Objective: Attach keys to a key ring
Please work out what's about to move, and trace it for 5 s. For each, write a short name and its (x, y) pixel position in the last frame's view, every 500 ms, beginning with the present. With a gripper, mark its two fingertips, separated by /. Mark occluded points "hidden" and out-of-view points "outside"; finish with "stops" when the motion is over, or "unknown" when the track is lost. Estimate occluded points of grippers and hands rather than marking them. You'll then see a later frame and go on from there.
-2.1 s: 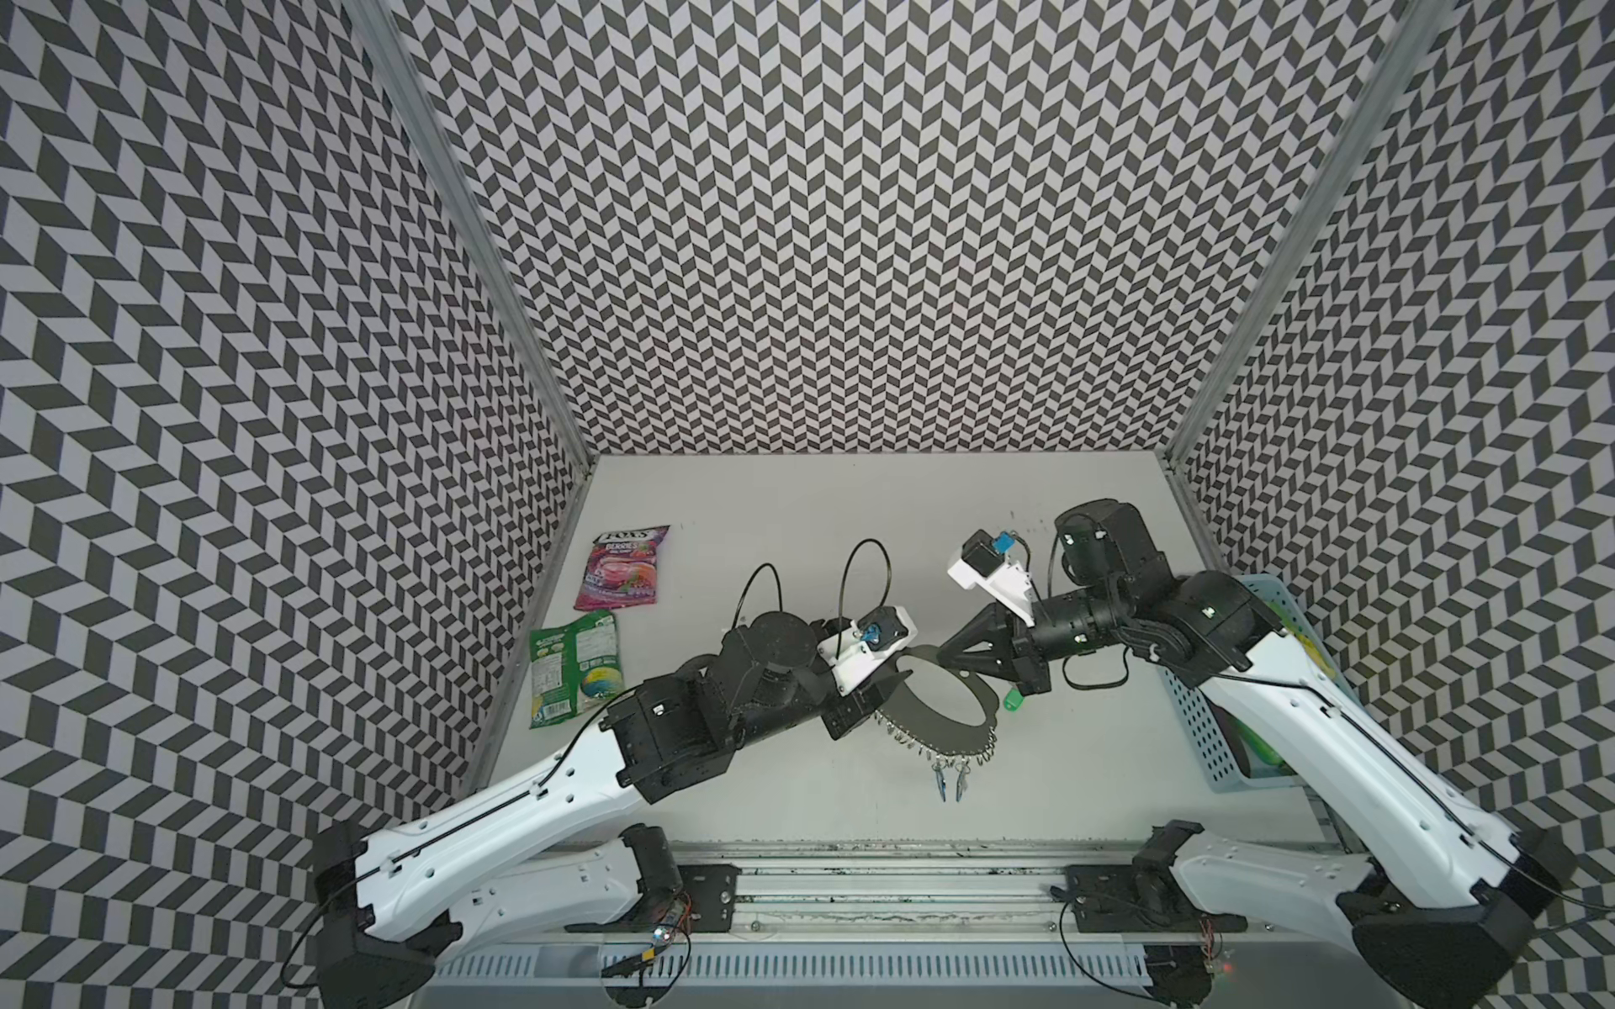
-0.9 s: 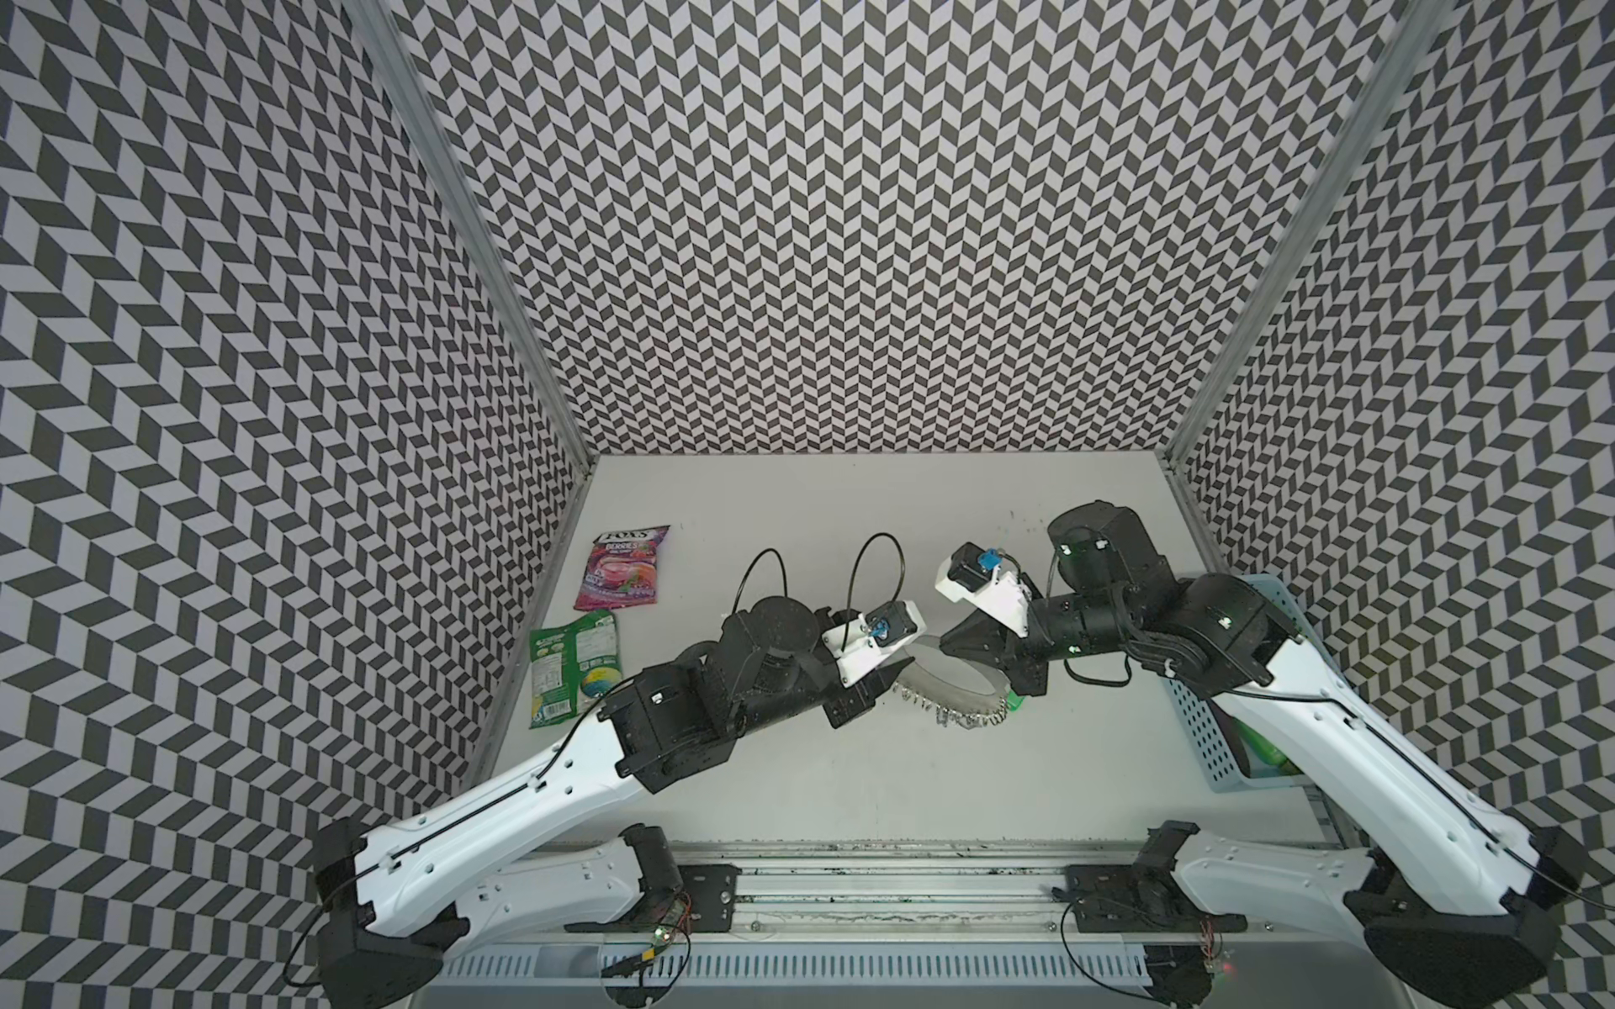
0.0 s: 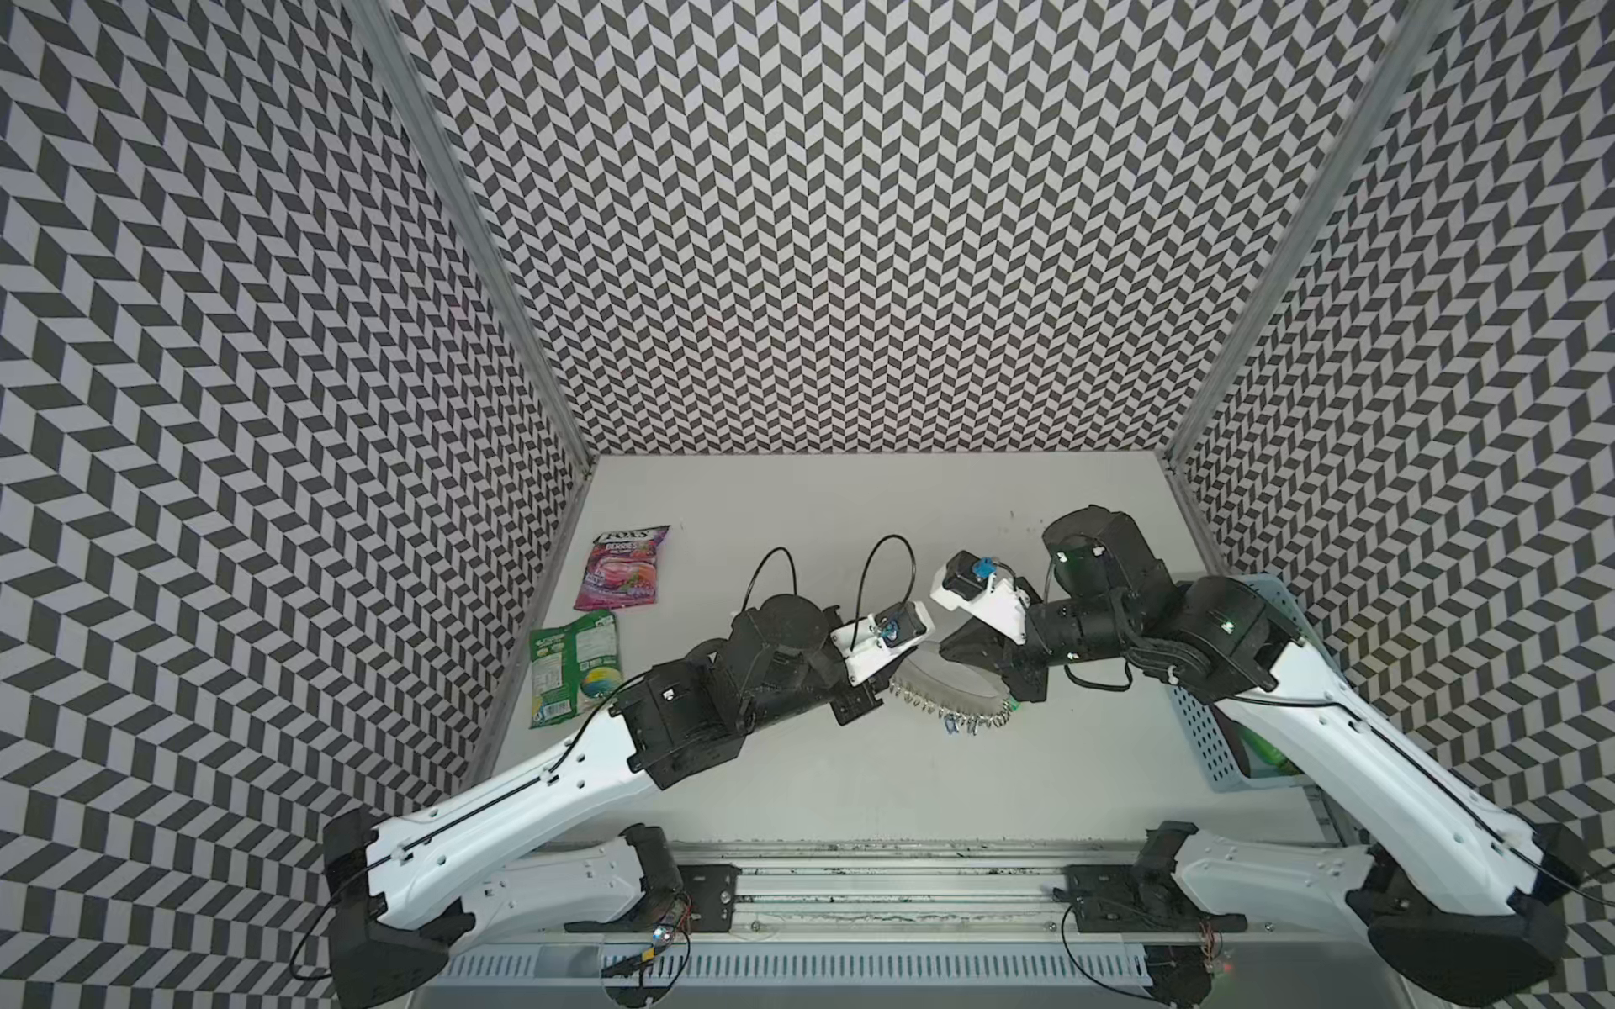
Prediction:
robot's left gripper: (905, 632)/(912, 648) (890, 629)/(904, 654) (889, 625)/(903, 650) (882, 628)/(894, 647) (870, 623)/(885, 644) (875, 627)/(890, 649) (880, 615)/(895, 637) (866, 605)/(888, 638) (879, 629)/(898, 667) stops

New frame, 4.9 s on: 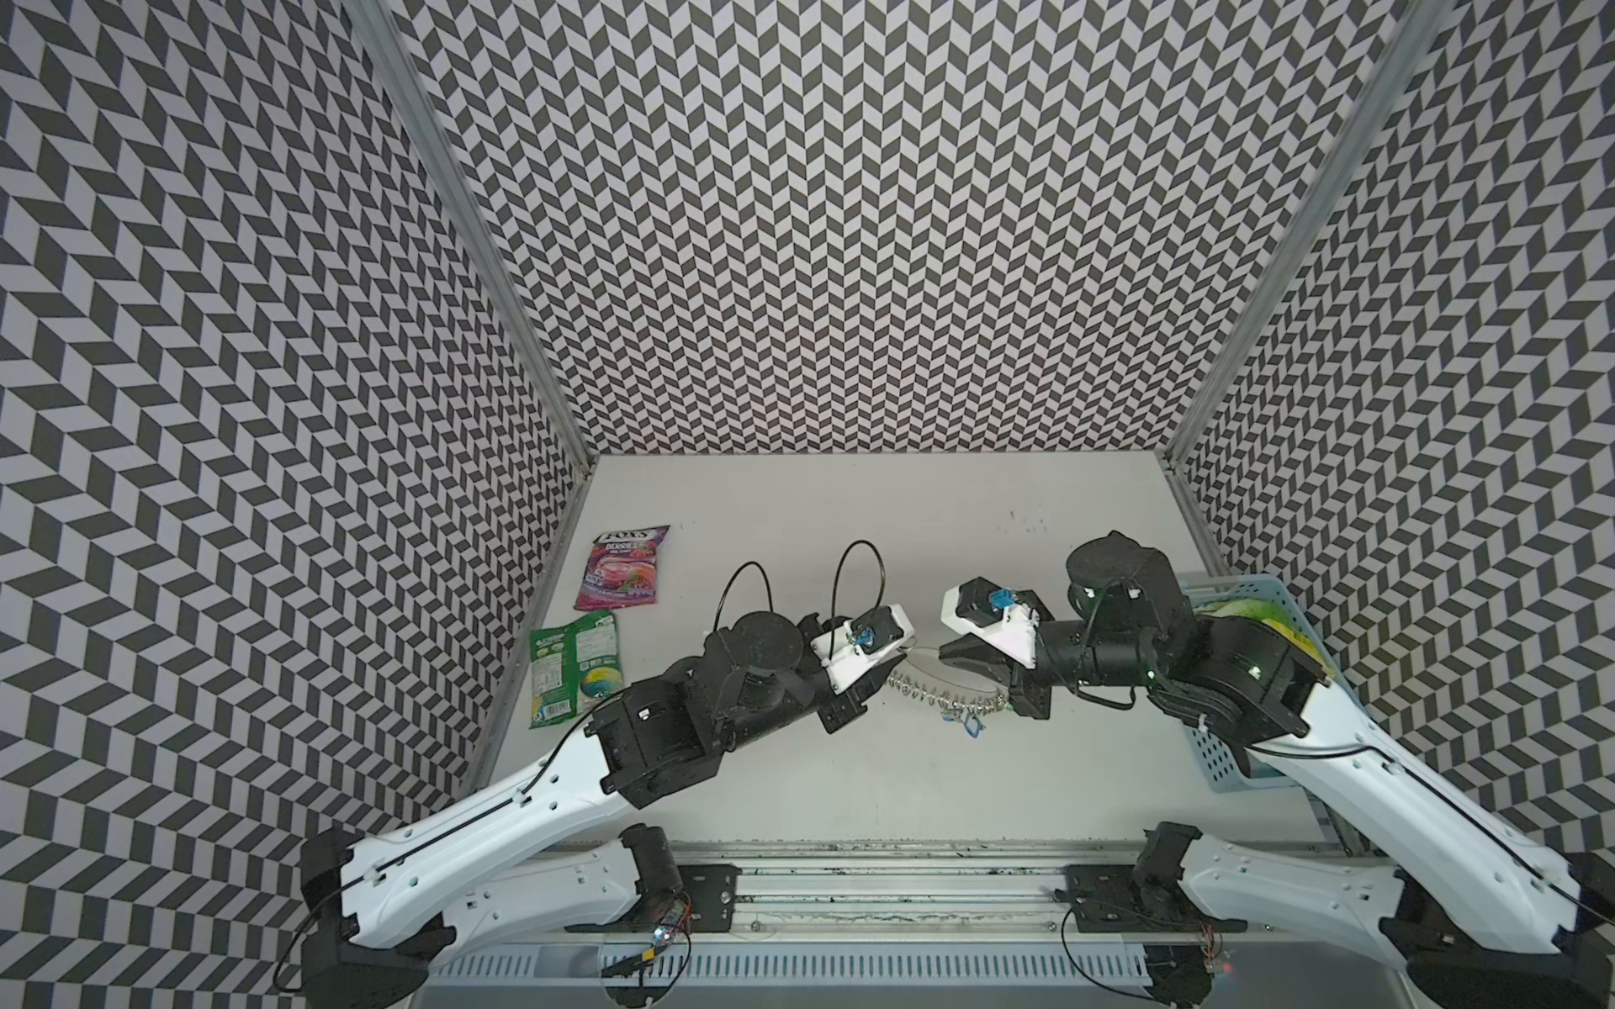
key with blue tag: (974, 724) (981, 720) (987, 716) (994, 711) (984, 699) (991, 705) (997, 703) (993, 695) (978, 692) stops
robot's left gripper: (887, 628)/(902, 655) (898, 641)/(906, 657) (908, 656)/(911, 664) (907, 659)/(909, 664) (899, 636)/(912, 656) (898, 633)/(911, 653) (896, 646)/(904, 661) stops

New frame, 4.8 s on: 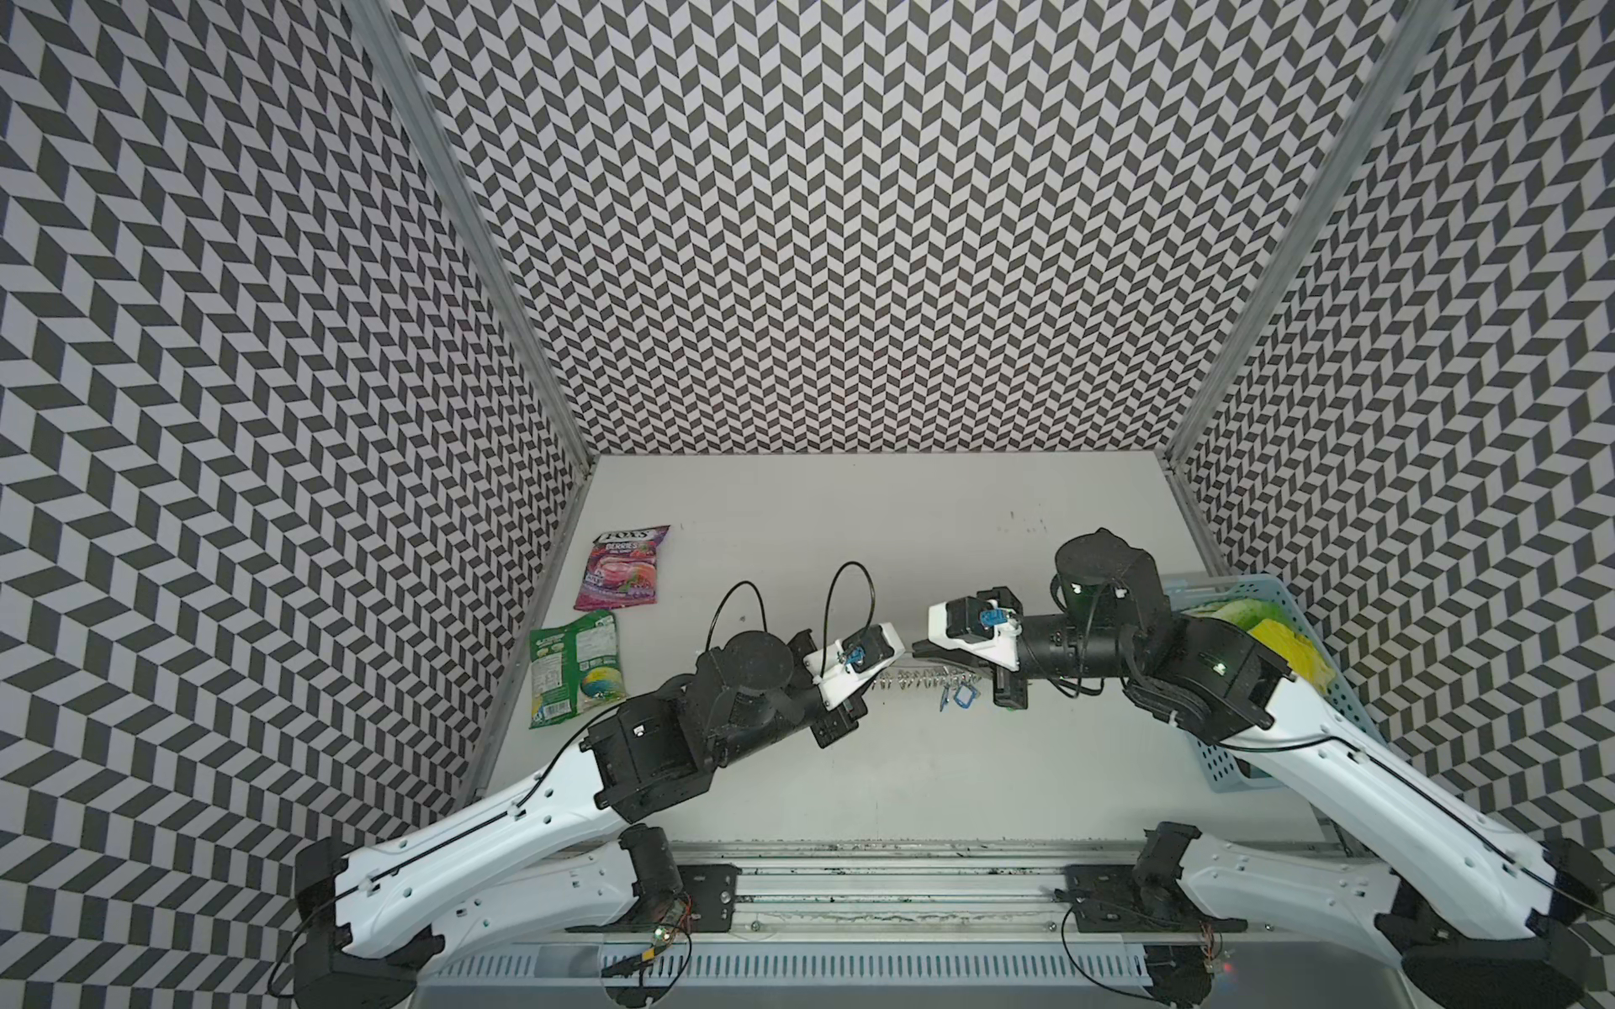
large flat metal key ring: (931, 668) (929, 648) (904, 583) (880, 527) (870, 512) (885, 526) (892, 530) (898, 534) (906, 539) (913, 547) (923, 563)
key with blue tag: (944, 696) (939, 674) (921, 601) (898, 539) (874, 519) (886, 532) (898, 531) (910, 530) (919, 532) (921, 542) (921, 573)
key with blue tag: (964, 694) (961, 674) (941, 599) (915, 535) (888, 512) (904, 525) (914, 526) (924, 527) (932, 529) (935, 537) (940, 562)
robot's left gripper: (884, 648)/(888, 655) (887, 629)/(890, 635) (865, 564)/(869, 569) (860, 553)/(863, 557) (856, 534)/(858, 537) (865, 553)/(868, 556) (875, 564)/(878, 569) (880, 574)/(883, 578) (888, 569)/(891, 574) (897, 577)/(900, 584) (902, 592)/(906, 599)
robot's right gripper: (914, 654)/(914, 652) (917, 658)/(926, 611) (976, 570)/(1023, 519) (947, 459)/(973, 477) (917, 509)/(936, 533) (916, 515)/(918, 518) (933, 524)/(933, 526) (943, 526)/(944, 528) (950, 525)/(950, 526) (954, 531)/(954, 533) (964, 548)/(964, 553)

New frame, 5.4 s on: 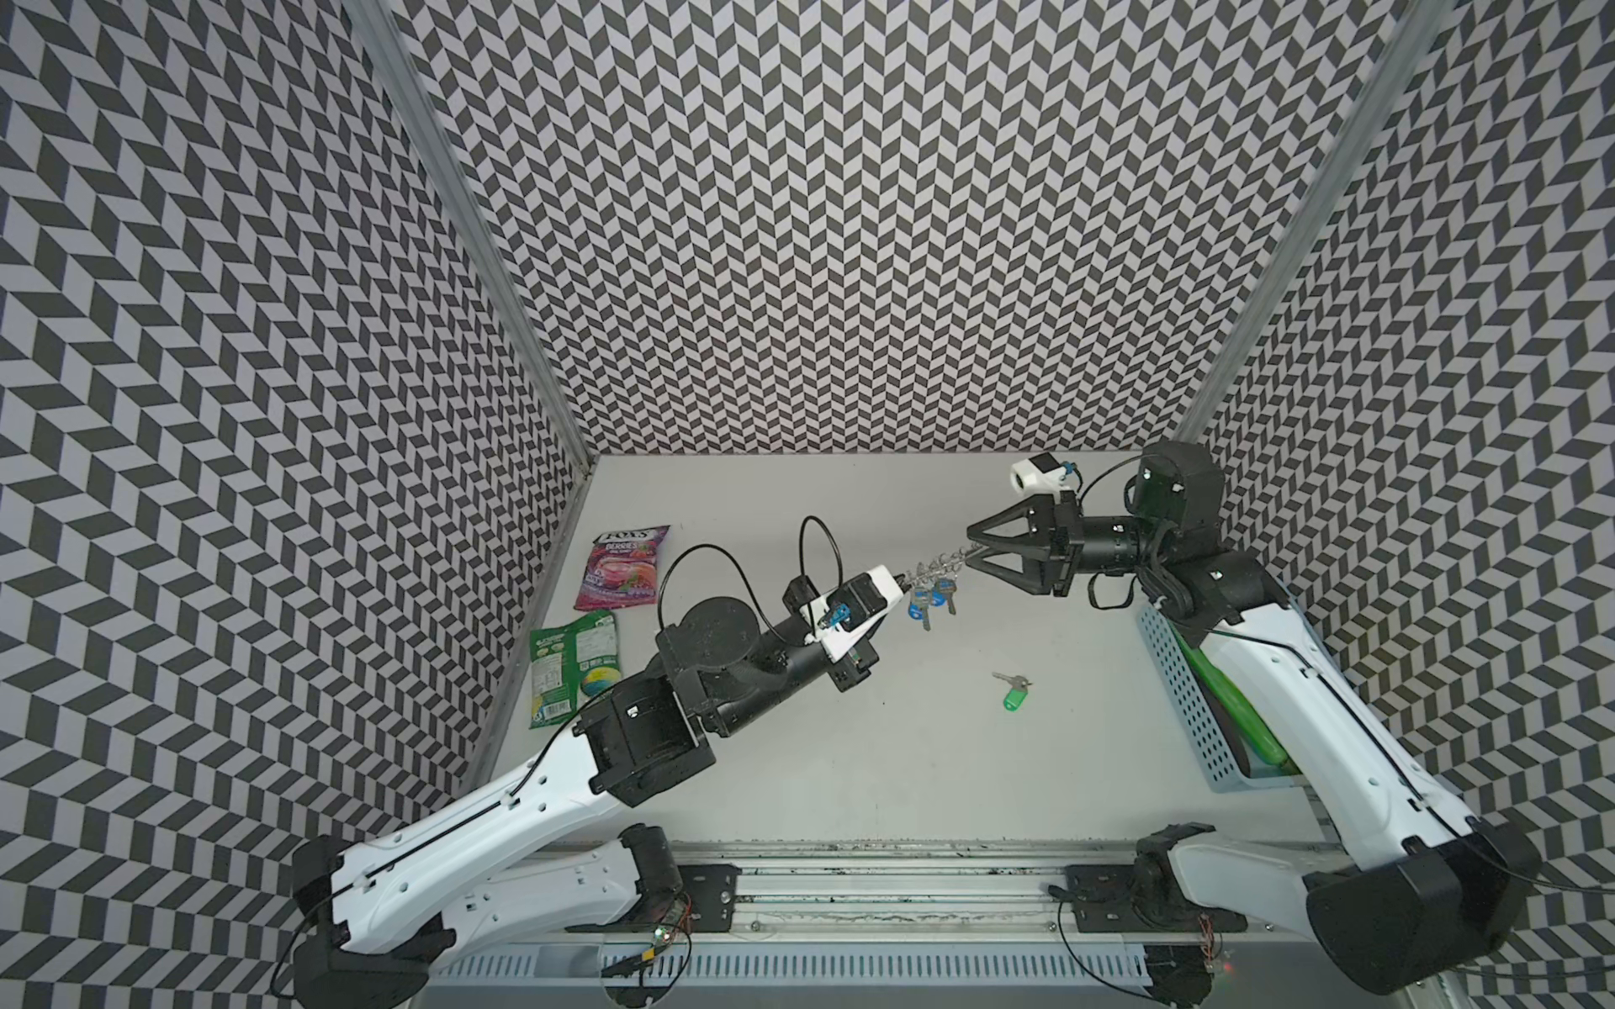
large flat metal key ring: (936, 570) (941, 535) (936, 547) (911, 606) (904, 642) (903, 644) (899, 633) (884, 616) (879, 610) stops
key with blue tag: (921, 608) (924, 575) (921, 595) (894, 629) (900, 652) (901, 648) (899, 636) (884, 627) stops
key with blue tag: (944, 595) (951, 563) (944, 573) (914, 621) (919, 647) (921, 641) (917, 630) (900, 618) stops
robot's left gripper: (900, 575)/(904, 580) (887, 547)/(891, 552) (889, 557)/(892, 562) (877, 606)/(880, 611) (873, 640)/(875, 646) (878, 652)/(880, 657) (877, 642)/(878, 648) (863, 610)/(866, 614) (854, 607)/(857, 611) stops
robot's right gripper: (970, 531)/(968, 555) (1005, 505)/(1012, 533) (1039, 495)/(1064, 507) (1052, 506)/(1081, 475) (1009, 604)/(1017, 548) (977, 650)/(976, 596) (963, 628)/(969, 588) (970, 548)/(996, 550) (1034, 633)/(1053, 649) (1035, 639)/(1044, 653) (1036, 671)/(1044, 684)

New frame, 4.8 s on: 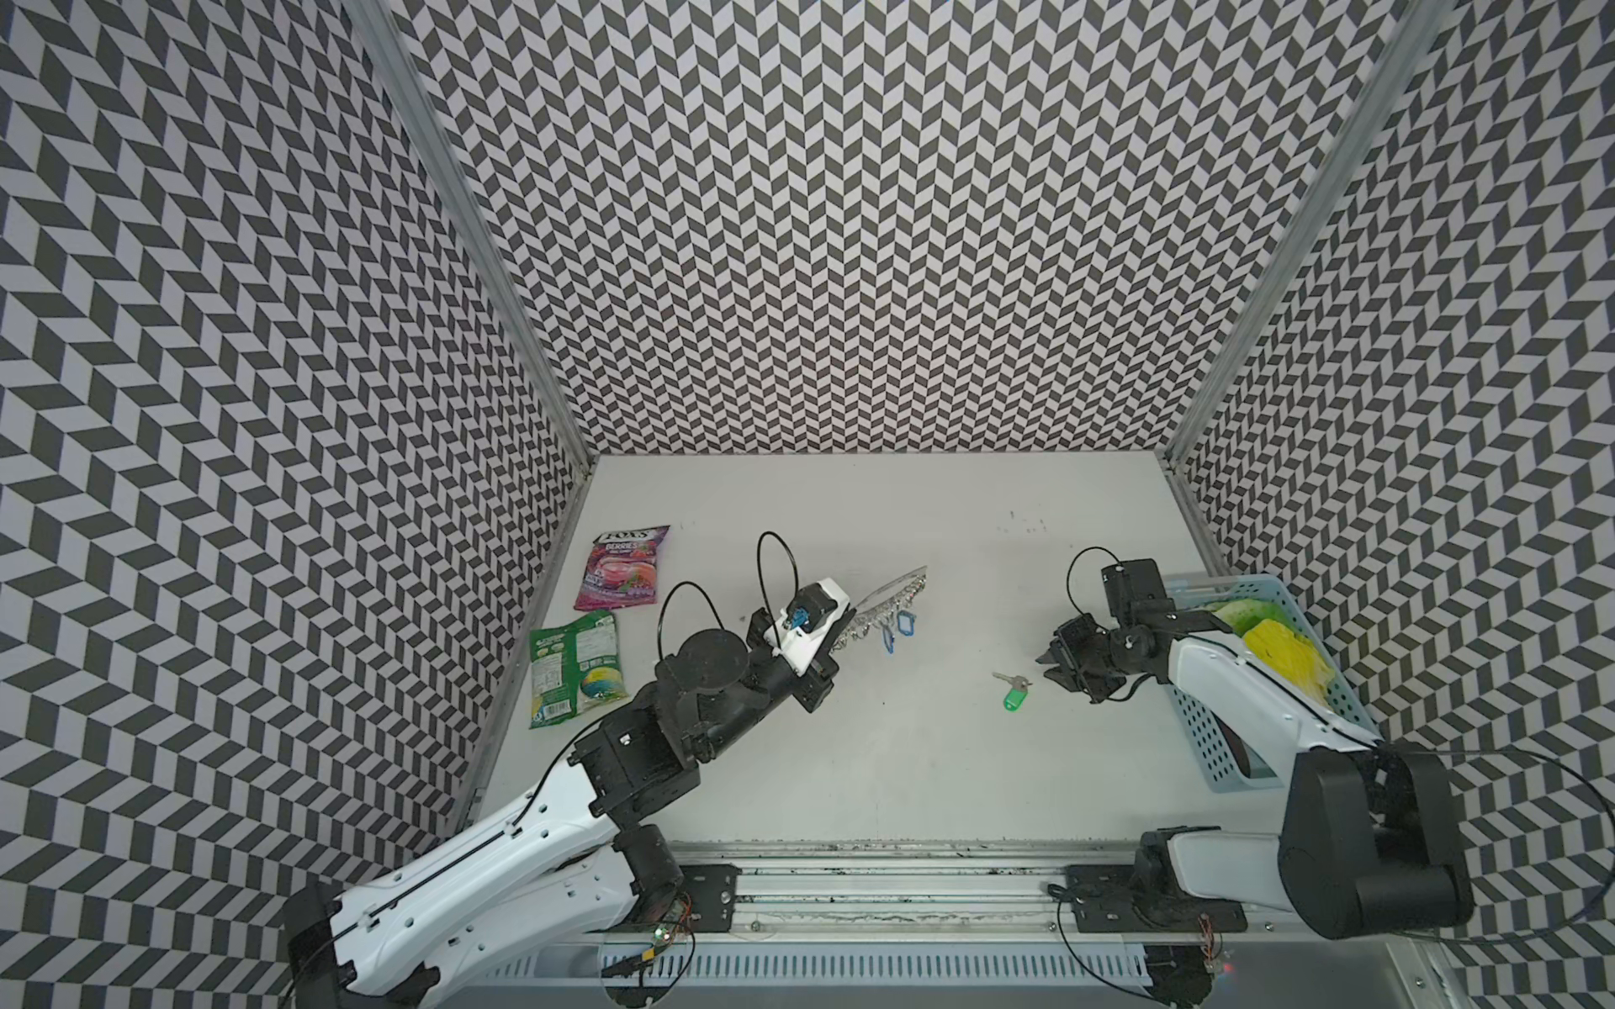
large flat metal key ring: (876, 605) (873, 598) (873, 595) (871, 598) (869, 598) (867, 598) (865, 598) (863, 598) (876, 605) (923, 603) (949, 625)
key with green tag: (1012, 691) (1012, 691) (1012, 691) (1012, 691) (1012, 691) (1012, 691) (1012, 691) (1012, 691) (1032, 605) (1040, 522) (1019, 471)
key with blue tag: (888, 636) (886, 621) (888, 623) (886, 626) (883, 623) (881, 621) (880, 623) (876, 621) (881, 623) (932, 629) (956, 660)
key with blue tag: (906, 623) (901, 610) (903, 610) (901, 610) (898, 610) (895, 611) (891, 613) (891, 608) (896, 613) (950, 616) (974, 648)
robot's left gripper: (849, 606)/(852, 610) (849, 598)/(852, 602) (847, 598)/(851, 602) (844, 600)/(847, 604) (842, 600)/(846, 604) (840, 602)/(844, 605) (837, 601)/(841, 605) (837, 602)/(841, 605) (851, 605)/(855, 609) (891, 595)/(894, 599) (920, 612)/(922, 617)
robot's right gripper: (1038, 660)/(1045, 673) (1035, 678)/(1042, 691) (1034, 675)/(1041, 688) (1031, 672)/(1037, 685) (1028, 673)/(1033, 684) (1027, 676)/(1032, 686) (1024, 677)/(1029, 686) (1026, 679)/(1026, 681) (1032, 603)/(1033, 605) (1056, 506)/(1056, 507) (1026, 434)/(1027, 435)

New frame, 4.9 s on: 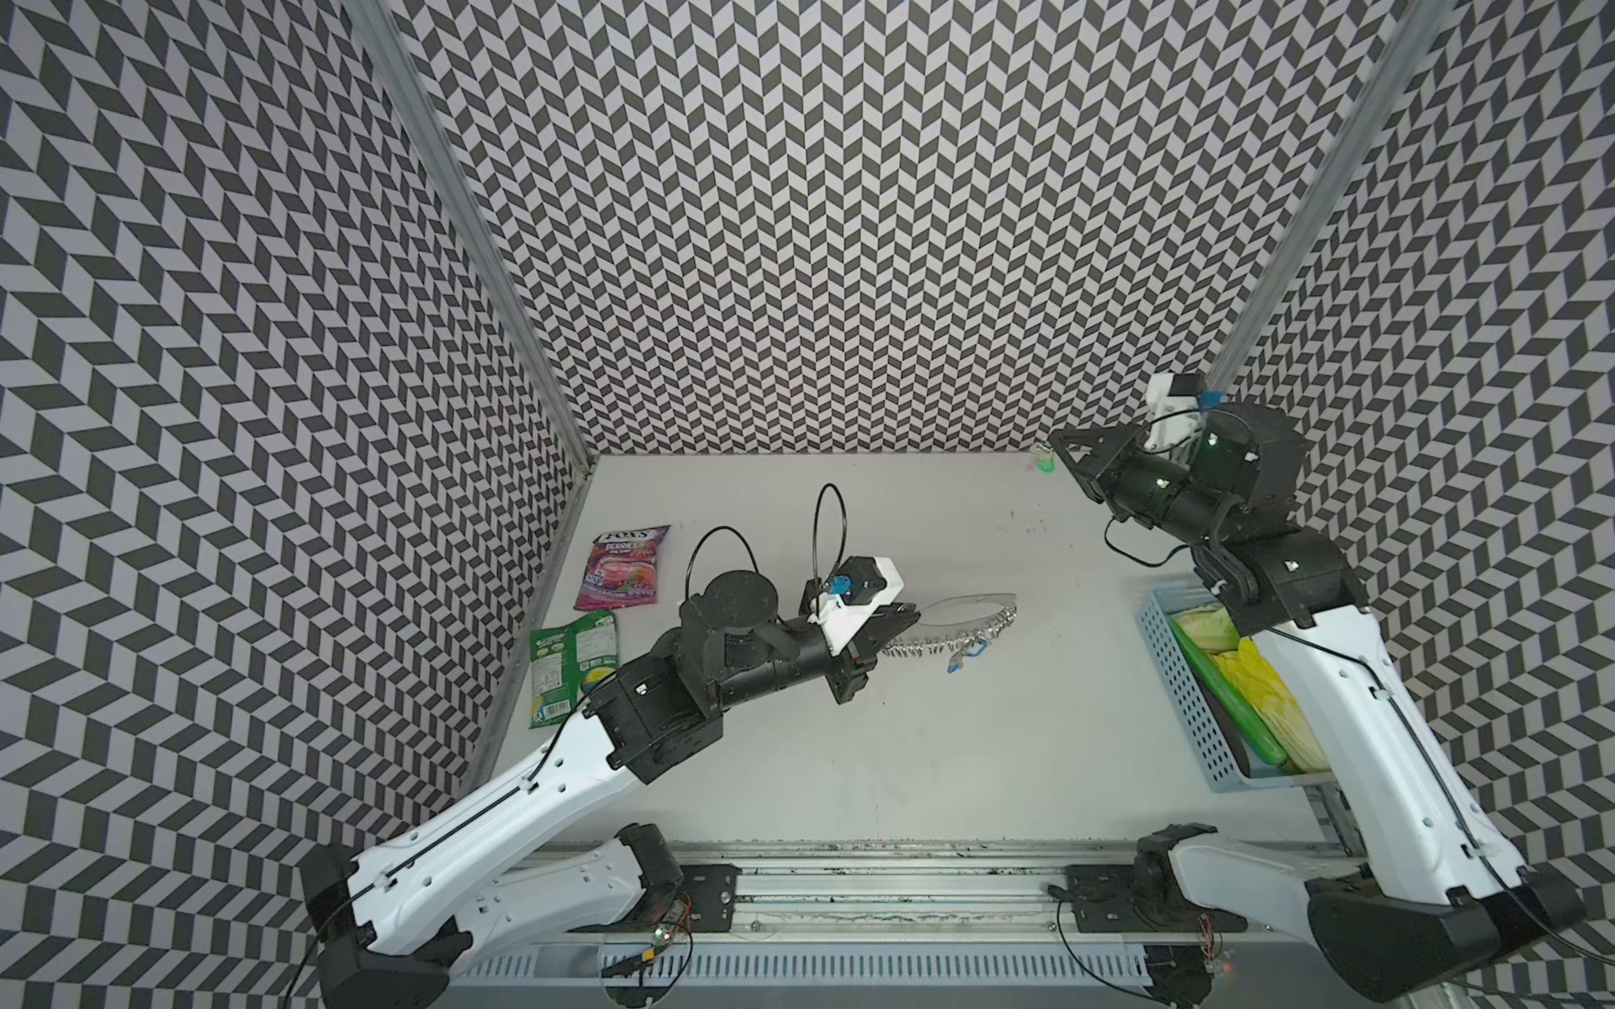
large flat metal key ring: (949, 626) (949, 623) (955, 633) (960, 637) (961, 633) (939, 634) (888, 628) (833, 593) stops
key with green tag: (1042, 459) (929, 517) (925, 537) (924, 547) hidden hidden (982, 555) (955, 666) (980, 684) (995, 700) (973, 708)
key with blue tag: (956, 661) (954, 656) (964, 667) (973, 669) (982, 661) (963, 672) (907, 656) (856, 611) (861, 612) stops
key with blue tag: (974, 648) (974, 646) (984, 659) (994, 663) (1004, 656) (985, 664) (926, 646) (872, 603) (878, 604) stops
robot's left gripper: (915, 611)/(918, 616) (924, 609)/(927, 614) (930, 616)/(933, 621) (941, 611)/(943, 616) (949, 613)/(952, 618) (937, 634)/(940, 639) (855, 619)/(858, 622) (807, 587)/(811, 590) stops
robot's right gripper: (1050, 436)/(1051, 437) (947, 485)/(948, 486) (932, 524)/(933, 524) (932, 537)/(933, 537) (939, 556)/(940, 556) (957, 503)/(958, 502) (990, 544)/(991, 544) (948, 662)/(949, 662) (995, 686)/(997, 686) (996, 686)/(998, 686) (969, 692)/(971, 692)

